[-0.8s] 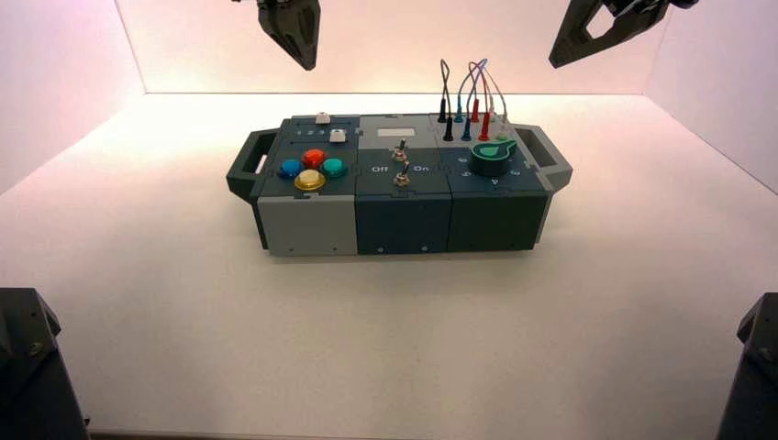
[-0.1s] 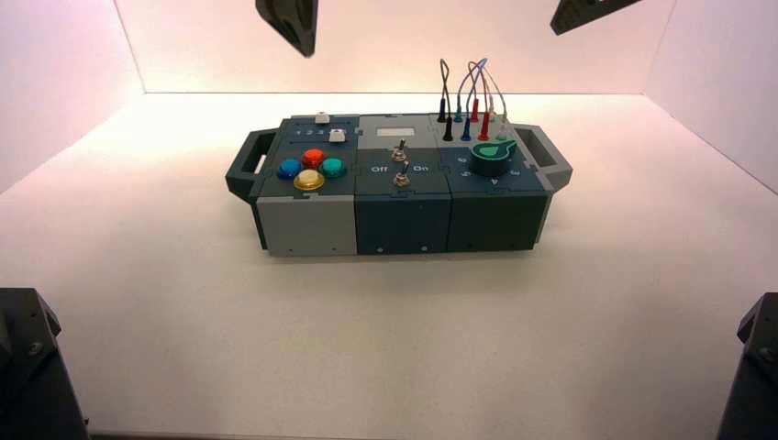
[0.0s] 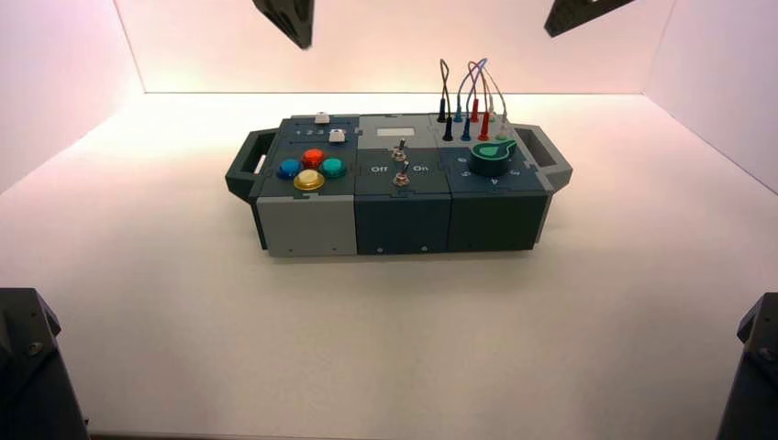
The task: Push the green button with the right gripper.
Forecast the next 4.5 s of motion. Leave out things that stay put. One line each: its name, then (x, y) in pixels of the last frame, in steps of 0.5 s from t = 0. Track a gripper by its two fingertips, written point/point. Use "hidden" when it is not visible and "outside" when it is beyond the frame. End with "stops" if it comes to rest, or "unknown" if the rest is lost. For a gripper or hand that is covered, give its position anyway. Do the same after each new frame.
robot's left gripper: (307, 31)/(307, 31) outside outside outside outside outside outside outside outside (161, 4)/(161, 4)
robot's right gripper: (569, 15)/(569, 15) (511, 10)/(511, 10) (394, 81)/(394, 81) (364, 109)/(364, 109) (354, 137)/(354, 137) (340, 142)/(340, 142) (335, 160)/(336, 159) (332, 161)/(333, 161) (336, 142)/(336, 142) (355, 120)/(355, 120)

